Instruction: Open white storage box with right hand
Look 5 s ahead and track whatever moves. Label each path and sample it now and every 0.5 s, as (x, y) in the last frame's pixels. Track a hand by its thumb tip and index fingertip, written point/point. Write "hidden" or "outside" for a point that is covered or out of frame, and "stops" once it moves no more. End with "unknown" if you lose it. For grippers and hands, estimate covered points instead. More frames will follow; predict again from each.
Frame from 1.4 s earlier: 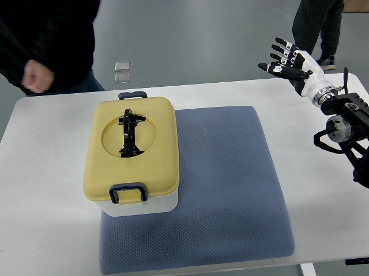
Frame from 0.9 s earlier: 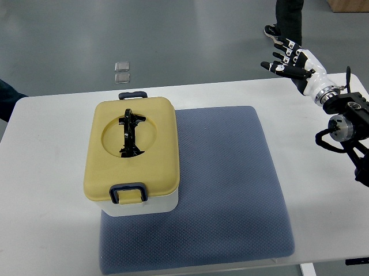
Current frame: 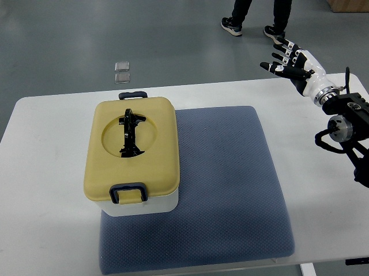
right white robot hand: (261, 64)/(272, 55) (254, 48)/(265, 36) (246, 31)/(257, 16) (207, 62)/(188, 13) (180, 96)/(132, 54) (162, 102)/(107, 72) (155, 110)/(108, 92) (148, 119)/(108, 113) (141, 125)/(113, 128) (138, 127)/(117, 132) (138, 124)/(122, 129)

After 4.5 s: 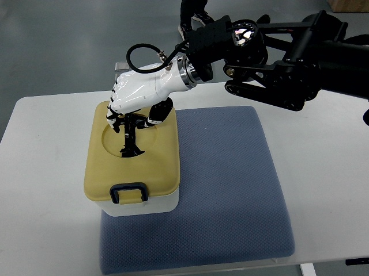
yellow lid with black handle: (132, 147) (132, 147) (133, 147) (129, 141) (141, 109) (193, 77) (204, 103) (214, 129) (221, 149) (216, 151) (212, 153)
white storage box: (133, 160) (133, 160) (133, 160) (133, 160) (133, 160) (133, 160) (131, 160) (129, 160) (128, 160) (126, 160) (125, 160)
right white robot hand: (138, 127)/(118, 132) (138, 124)/(122, 129) (137, 122)/(125, 127) (132, 115)/(119, 121) (149, 82)/(136, 86) (205, 51)/(193, 52) (213, 79)/(201, 80) (220, 106)/(208, 109) (227, 120)/(217, 121) (230, 96)/(228, 91) (233, 73)/(240, 61)

